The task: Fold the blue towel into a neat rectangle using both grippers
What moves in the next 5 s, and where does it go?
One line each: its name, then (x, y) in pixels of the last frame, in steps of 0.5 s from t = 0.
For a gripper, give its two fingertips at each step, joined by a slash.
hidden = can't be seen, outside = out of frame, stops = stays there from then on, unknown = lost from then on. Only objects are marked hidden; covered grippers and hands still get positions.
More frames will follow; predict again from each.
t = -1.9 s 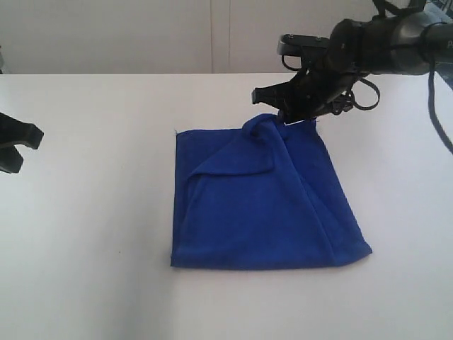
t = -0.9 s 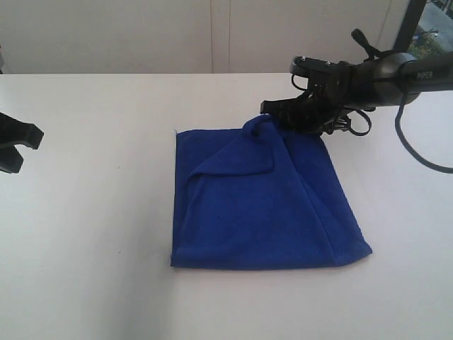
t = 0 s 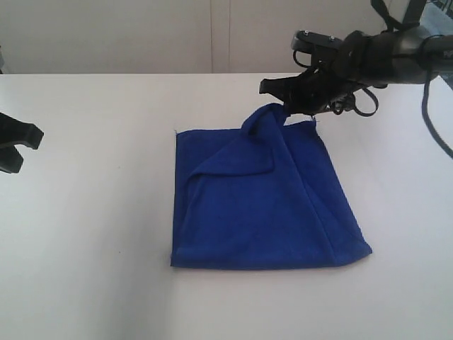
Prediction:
right gripper: (283, 107)/(287, 113) (270, 133)/(275, 137) (285, 127)/(290, 132) (275, 132)/(289, 140) (282, 131)/(293, 137) (291, 129)/(297, 135) (288, 129)/(295, 135) (281, 126)/(288, 132) (275, 122)/(281, 128) (294, 116)/(300, 123) (305, 122)/(311, 128)

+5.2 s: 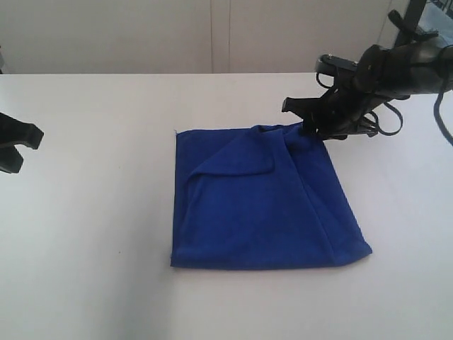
right gripper: (302, 127)/(308, 134) (304, 123)/(310, 128) (282, 128)/(287, 133) (251, 137)/(258, 142) (258, 127)/(264, 131) (275, 117)/(282, 122) (291, 105)/(298, 115) (321, 78)/(316, 107) (311, 117)/(306, 129) (307, 126)/(303, 136) (304, 119)/(303, 126)

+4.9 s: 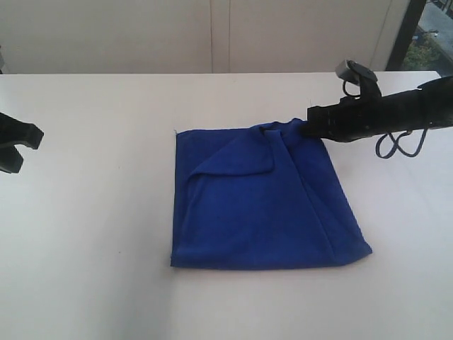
left gripper: (40, 140)/(19, 166) (40, 140)/(19, 166) (40, 138)/(20, 164) (47, 127)/(31, 151) (89, 125)/(82, 144) (169, 142)/(162, 153) (228, 157)/(221, 166) (262, 155)/(256, 168) (270, 160)/(265, 172) (270, 164)/(267, 172) (268, 162)/(266, 166)
right gripper: (304, 126)/(303, 132) (304, 99)/(303, 106) (300, 98)/(300, 105) (279, 91)/(281, 98) (275, 83)/(278, 91) (301, 88)/(308, 95) (314, 105)/(322, 112) (312, 113)/(321, 120) stops

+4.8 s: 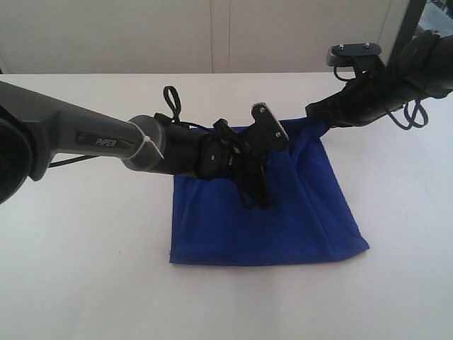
blue towel: (260, 196) (260, 196) (262, 191) (266, 185) (279, 183) (275, 191) (272, 199) (268, 203) (264, 189) (260, 174) (259, 186)
left gripper: (269, 165)/(267, 169) (268, 157)/(265, 161) (247, 123)/(243, 129) (227, 96)/(222, 106) (214, 98)/(205, 115) (202, 104)/(195, 117) (190, 109)/(186, 120) (180, 110)/(177, 119) (179, 94)/(177, 102) (178, 78)/(176, 85) (181, 101)/(178, 107)
right gripper: (311, 114)/(321, 121) (311, 114)/(321, 121) (327, 97)/(334, 105) (350, 78)/(356, 88) (394, 60)/(401, 72) (380, 75)/(387, 87) (366, 91)/(374, 101) (352, 100)/(359, 109) (336, 85)/(343, 93) (320, 70)/(326, 77) (305, 96)/(311, 102)

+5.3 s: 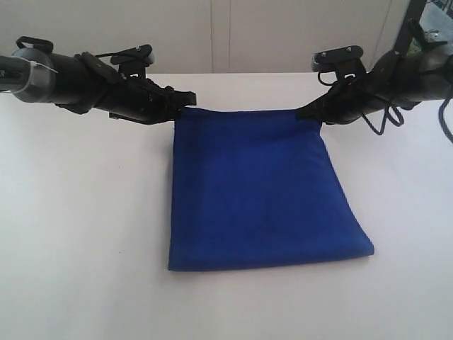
left gripper: (182, 111)/(179, 117) (190, 104)/(176, 123) (179, 83)/(171, 108) (200, 126)/(188, 148) (220, 169)/(206, 187) (229, 198)/(212, 217) (224, 244)/(207, 259) (205, 266)/(196, 275) (197, 266)/(189, 275) (196, 266)/(188, 276) (190, 246)/(181, 255)
right gripper: (297, 113)/(302, 118) (293, 110)/(303, 117) (309, 69)/(327, 84) (324, 116)/(341, 134) (338, 162)/(355, 184) (316, 205)/(337, 229) (313, 208)/(336, 229) (313, 208)/(336, 228) (314, 213)/(337, 236) (314, 227)/(339, 251) (321, 212)/(340, 230)

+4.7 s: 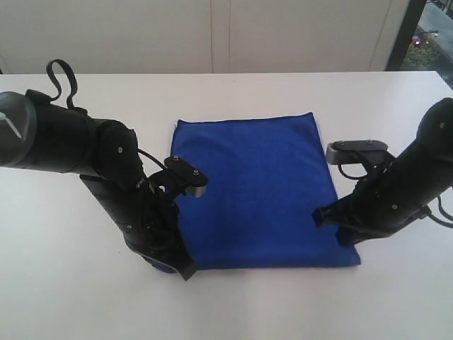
blue towel: (254, 196) (251, 197) (248, 198) (248, 198) (248, 198) (248, 198) (248, 198) (248, 198) (250, 193) (243, 212) (243, 198)
left gripper: (196, 266)/(188, 276) (187, 232)/(177, 241) (177, 207)/(167, 217) (165, 219)/(158, 239) (160, 230)/(153, 256) (159, 238)/(152, 264) (156, 251)/(150, 267) (156, 261)/(151, 266) (159, 233)/(154, 239) (153, 256)/(147, 263) (153, 203)/(147, 211)
right gripper: (314, 217)/(339, 240) (325, 208)/(340, 224) (334, 204)/(340, 216) (336, 222)/(333, 242) (337, 238)/(330, 262) (341, 247)/(334, 271) (342, 256)/(338, 271) (340, 261)/(338, 268) (343, 256)/(342, 262) (348, 260)/(348, 267) (342, 205)/(343, 212)

